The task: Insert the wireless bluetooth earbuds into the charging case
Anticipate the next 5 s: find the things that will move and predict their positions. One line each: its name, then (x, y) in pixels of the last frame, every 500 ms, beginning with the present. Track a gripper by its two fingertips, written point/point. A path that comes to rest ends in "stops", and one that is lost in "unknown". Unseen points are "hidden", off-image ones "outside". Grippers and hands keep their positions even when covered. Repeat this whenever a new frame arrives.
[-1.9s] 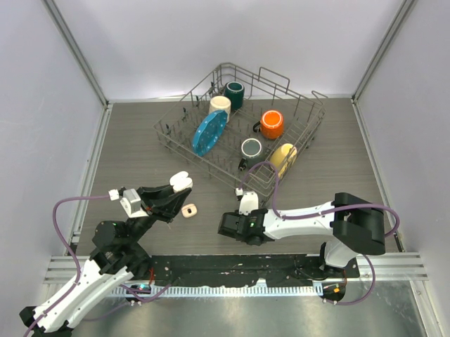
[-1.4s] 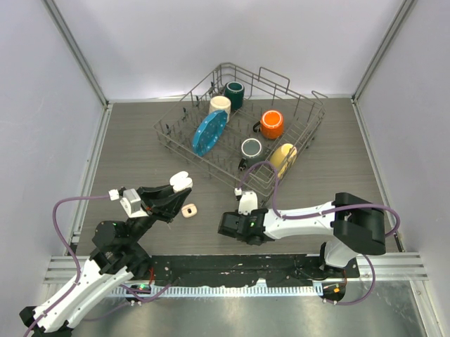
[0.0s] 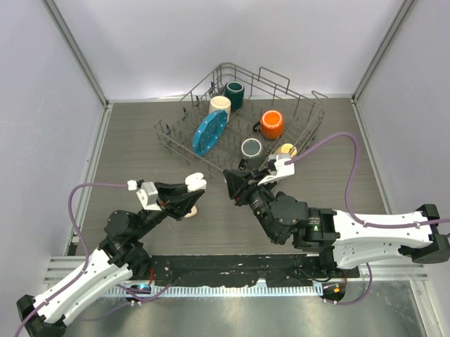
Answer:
robot's right gripper: (226, 170)/(231, 170) (206, 177)/(211, 175) (197, 179)/(201, 177) (193, 180)/(198, 178) (195, 177)/(200, 175) (194, 177)/(199, 176) (192, 178)/(197, 176) (192, 183)/(197, 181) (190, 186)/(198, 183) (192, 183)/(209, 174) (201, 176)/(204, 175)

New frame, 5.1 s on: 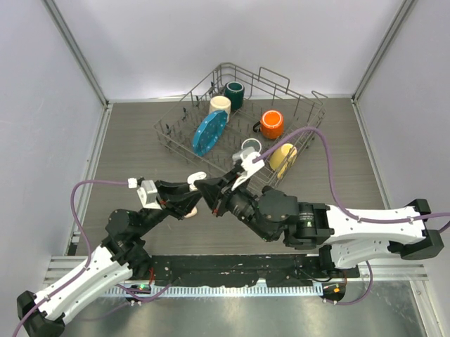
white earbud charging case: (197, 181) (197, 182) (198, 183) (200, 186) (210, 194) (210, 196) (206, 196) (205, 195) (210, 208) (213, 213) (217, 213)
robot's left gripper: (202, 183)/(206, 188) (203, 184)/(206, 189) (203, 184)/(206, 189) (205, 187)/(208, 193) (214, 197)/(216, 203) (215, 198)/(217, 205) (210, 193)/(212, 199) (207, 197)/(211, 200) (210, 210)/(214, 209) (214, 214)/(218, 213) (218, 214)/(222, 213)
robot's right gripper: (196, 181)/(196, 181) (197, 186)/(197, 186) (197, 182)/(197, 182) (209, 168)/(223, 163) (208, 168)/(225, 166) (201, 178)/(218, 174) (204, 184)/(219, 180) (258, 163)/(272, 165) (270, 163)/(285, 166) (273, 167)/(287, 171) (275, 170)/(289, 174)

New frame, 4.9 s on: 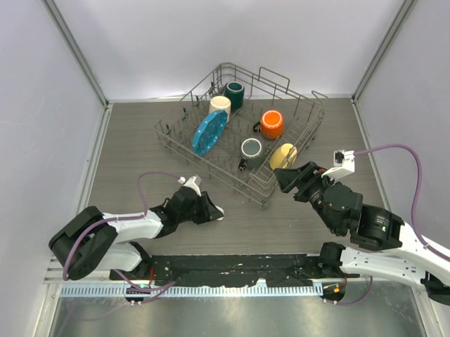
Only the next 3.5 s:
robot's left gripper: (218, 214)/(222, 213) (214, 212)/(220, 210) (206, 212)/(218, 209) (186, 191)/(208, 189) (174, 186)/(198, 185) (158, 179)/(181, 174) (156, 178)/(179, 172) (150, 176)/(172, 167)
robot's right gripper: (275, 170)/(289, 174) (276, 171)/(291, 175) (277, 172)/(293, 176) (297, 174)/(314, 181) (311, 178)/(333, 187) (298, 167)/(326, 172) (333, 137)/(357, 151) (338, 145)/(360, 160)

